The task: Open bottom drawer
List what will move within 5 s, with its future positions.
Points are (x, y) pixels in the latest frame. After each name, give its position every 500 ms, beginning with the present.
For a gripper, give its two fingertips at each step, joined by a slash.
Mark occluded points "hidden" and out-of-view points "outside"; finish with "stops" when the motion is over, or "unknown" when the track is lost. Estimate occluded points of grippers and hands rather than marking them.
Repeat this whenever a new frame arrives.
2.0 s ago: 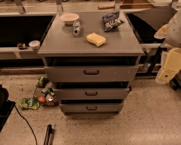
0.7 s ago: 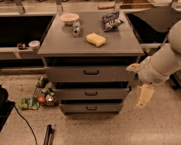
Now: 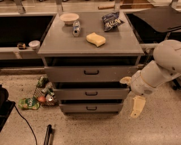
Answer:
robot gripper with yellow fingers: (120, 82)/(132, 117) (116, 89)/(126, 121) (112, 94)/(121, 124) (109, 98)/(117, 126) (107, 101)/(114, 128) (106, 103)/(111, 129) (103, 106)/(108, 131) (101, 108)/(106, 131) (102, 106)/(106, 130) (103, 105)/(106, 127) (103, 103)/(105, 124)

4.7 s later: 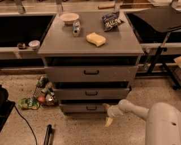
grey drawer with black handle: (91, 106) (91, 106) (91, 106) (91, 107) (91, 108) (91, 110) (91, 110) stops
robot gripper with yellow fingers: (103, 104)/(106, 126) (103, 102)/(104, 123) (102, 101)/(103, 121) (101, 102)/(102, 120) (100, 105)/(100, 117) (99, 109)/(100, 115) (98, 107)/(101, 120) (97, 105)/(102, 127) (99, 108)/(104, 130) (99, 111)/(101, 129) (99, 112)/(100, 126)

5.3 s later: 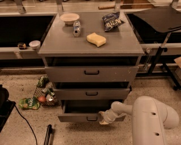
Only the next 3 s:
grey drawer with black handle: (92, 112) (92, 112) (92, 112) (92, 113) (92, 114) (92, 115) (92, 116)
robot gripper with yellow fingers: (99, 112)/(100, 123) (98, 114)/(99, 123) (97, 114)/(98, 122) (97, 115)/(97, 121) (96, 118)/(97, 121) (96, 115)/(100, 126) (96, 112)/(102, 132)

